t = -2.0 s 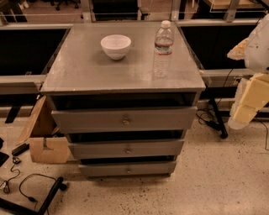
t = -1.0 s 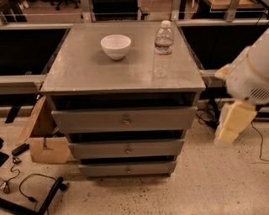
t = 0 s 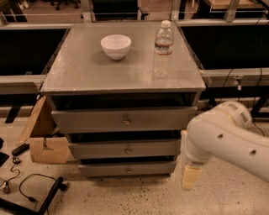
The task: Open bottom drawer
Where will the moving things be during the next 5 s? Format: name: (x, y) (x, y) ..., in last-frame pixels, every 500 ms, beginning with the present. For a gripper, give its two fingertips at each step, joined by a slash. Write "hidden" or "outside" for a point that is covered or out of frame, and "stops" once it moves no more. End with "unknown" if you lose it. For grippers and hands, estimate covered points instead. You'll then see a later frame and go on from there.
robot gripper with yellow fingers: (186, 188)/(183, 132) (188, 187)/(184, 132) (179, 188)/(177, 138) (168, 189)/(167, 144) (164, 188)/(163, 147) (162, 189)/(161, 149) (159, 191)/(158, 151) (155, 196)/(153, 158) (152, 194)/(150, 158) (149, 192)/(146, 158) (146, 188)/(144, 157)

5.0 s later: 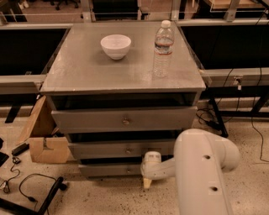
robot gripper with yellow fingers: (146, 188)/(144, 157) (145, 187)/(145, 157) (146, 184)/(146, 159) (146, 179)/(146, 162) (147, 175)/(147, 165) (147, 174)/(147, 166) (147, 173)/(147, 166) (147, 173)/(147, 166) (148, 173)/(148, 166) (147, 175)/(147, 165) (146, 182)/(147, 162)

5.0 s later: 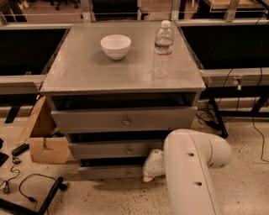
robot gripper with yellow fingers: (146, 182)/(147, 162) (145, 190)/(146, 158) (144, 191)/(145, 159) (143, 187)/(144, 162) (145, 178)/(145, 167) (145, 178)/(145, 170) (145, 178)/(145, 172) stops

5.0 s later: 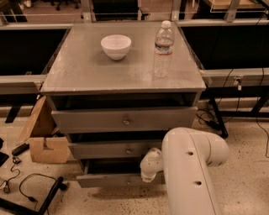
robot gripper with yellow fingers: (146, 179)/(146, 173) (147, 179)/(147, 173) (147, 180)/(147, 172) (145, 193)/(146, 165) (145, 197)/(145, 162) (144, 196)/(144, 167) (144, 188)/(145, 176) (144, 186)/(145, 176) (144, 185)/(145, 177) stops

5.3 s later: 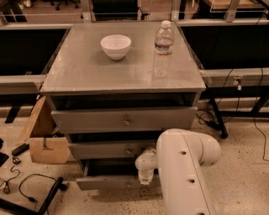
gray bottom drawer: (128, 175) (128, 176) (128, 177) (128, 178) (128, 180) (128, 181) (128, 182) (128, 183) (128, 184) (128, 184) (128, 186)
robot gripper with yellow fingers: (145, 183)/(145, 177) (145, 185)/(145, 178) (145, 186)/(145, 180) (145, 190)/(145, 183) (146, 193)/(146, 186) (146, 196)/(147, 188) (146, 198)/(146, 190) (147, 200)/(147, 192) (147, 202)/(148, 194) (147, 204)/(148, 196) (147, 208)/(148, 199)

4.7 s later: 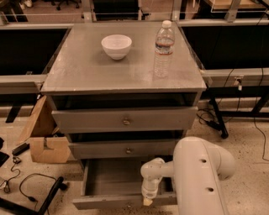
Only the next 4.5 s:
gray bottom drawer: (128, 185) (128, 186) (128, 188) (128, 189) stops
robot gripper with yellow fingers: (147, 205)/(148, 197) (147, 209)/(148, 201) (147, 213)/(148, 205) (147, 213)/(148, 206) (147, 213)/(148, 208) (147, 213)/(148, 209) (148, 213)/(148, 210) (148, 213)/(148, 210) (148, 213)/(148, 206) (148, 213)/(148, 202)

